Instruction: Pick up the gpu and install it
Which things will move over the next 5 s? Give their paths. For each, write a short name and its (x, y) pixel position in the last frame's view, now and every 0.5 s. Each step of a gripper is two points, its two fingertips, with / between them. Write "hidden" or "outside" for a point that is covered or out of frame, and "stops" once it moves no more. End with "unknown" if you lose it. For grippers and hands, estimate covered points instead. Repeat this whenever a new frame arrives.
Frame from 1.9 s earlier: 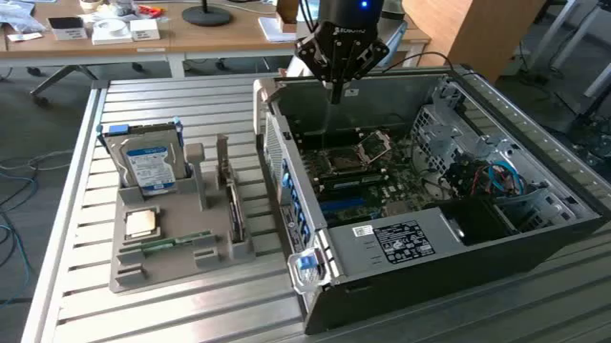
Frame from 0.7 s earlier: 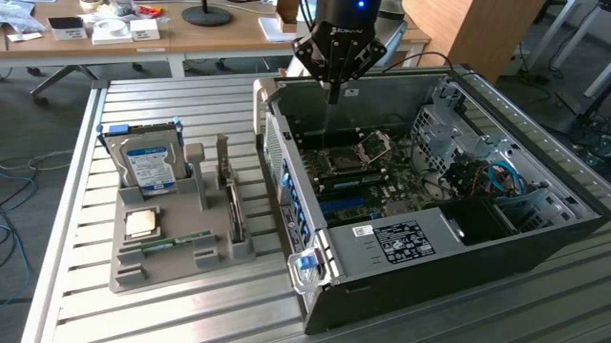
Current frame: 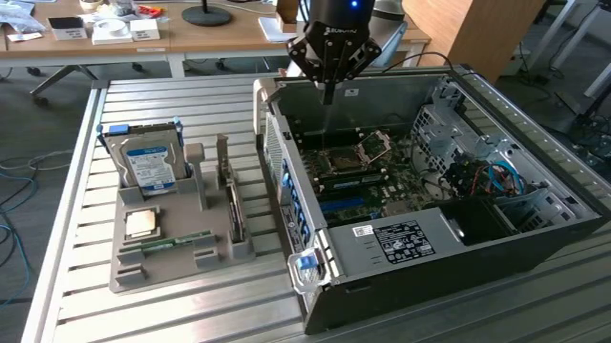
gripper: (325, 99)/(325, 99) (321, 100)/(320, 100) (315, 100)/(315, 100) (310, 101)/(309, 101) (304, 101)/(304, 102) (299, 102)/(298, 102) (293, 103)/(292, 103) (287, 103)/(287, 103) (281, 104)/(281, 104) (276, 104)/(275, 104) (270, 105)/(270, 105)

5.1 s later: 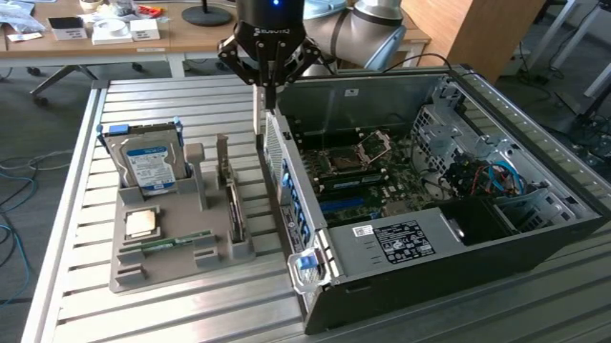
gripper: (269, 105)/(269, 105) (264, 105)/(264, 105) (261, 106)/(260, 106) (258, 106)/(257, 106) (255, 106)/(255, 106) (254, 106)/(253, 106) (253, 106)/(252, 106) (249, 107)/(249, 107) stops

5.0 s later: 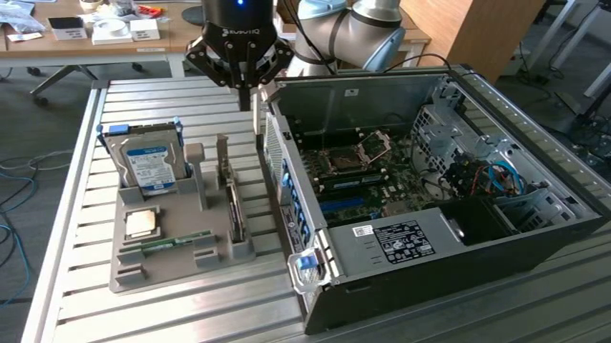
gripper: (245, 107)/(244, 107) (243, 107)/(243, 107) (240, 108)/(239, 108) (236, 108)/(235, 108) (233, 108)/(232, 108) (231, 108)/(231, 109) (231, 109)/(230, 109) (229, 109)/(229, 109) stops

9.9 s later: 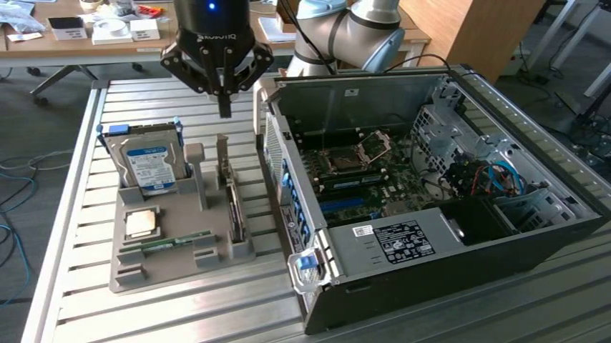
gripper: (226, 114)/(225, 114) (226, 117)/(226, 117) (225, 120)/(224, 120) (223, 123)/(222, 123) (222, 127)/(221, 127) (222, 128)/(221, 128) (222, 128)/(221, 128) (222, 130)/(221, 130) (219, 132)/(218, 132) stops

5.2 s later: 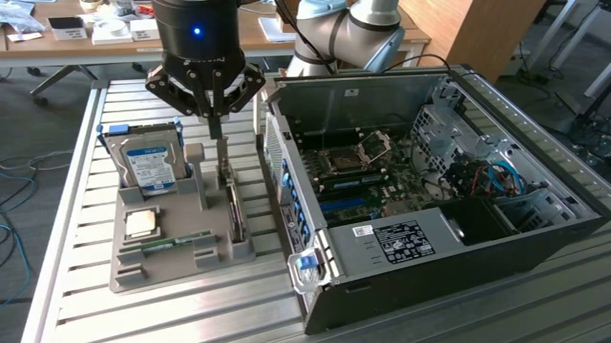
gripper: (217, 136)/(217, 136) (217, 137)/(217, 137) (217, 137)/(217, 137) (217, 138)/(217, 138) (217, 138)/(217, 138) (217, 138)/(217, 138) (220, 138)/(214, 138) (227, 137)/(207, 139) (230, 137)/(205, 140) (230, 142)/(205, 144) (231, 147)/(206, 149)

